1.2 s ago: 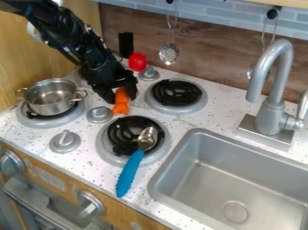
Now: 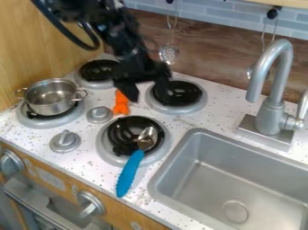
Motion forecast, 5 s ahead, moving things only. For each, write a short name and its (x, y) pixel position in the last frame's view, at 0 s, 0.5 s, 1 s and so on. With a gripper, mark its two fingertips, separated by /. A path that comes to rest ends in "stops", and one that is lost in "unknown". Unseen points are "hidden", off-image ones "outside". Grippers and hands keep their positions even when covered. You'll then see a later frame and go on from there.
spoon with blue handle: (136, 162) (136, 162) (136, 162) (136, 162) (136, 161) (137, 161) (139, 160) (139, 160) (139, 160) (140, 149) (154, 126)
black robot gripper: (134, 101)/(164, 96) (139, 135)/(171, 138) (120, 149)/(154, 154) (113, 168)/(146, 175) (118, 175)/(145, 182) (123, 173)/(141, 178) (128, 172)/(136, 173) (121, 174)/(145, 180) (119, 177)/(146, 185) (120, 166)/(143, 172) (136, 143)/(156, 148)

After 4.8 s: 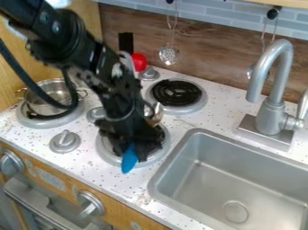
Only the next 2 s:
spoon with blue handle: (140, 138) (176, 108) (194, 113) (198, 116) (198, 118)
black robot gripper: (120, 155)/(142, 161) (161, 125)/(178, 128) (180, 124)/(195, 129) (182, 124)/(204, 128) (179, 126)/(203, 132)

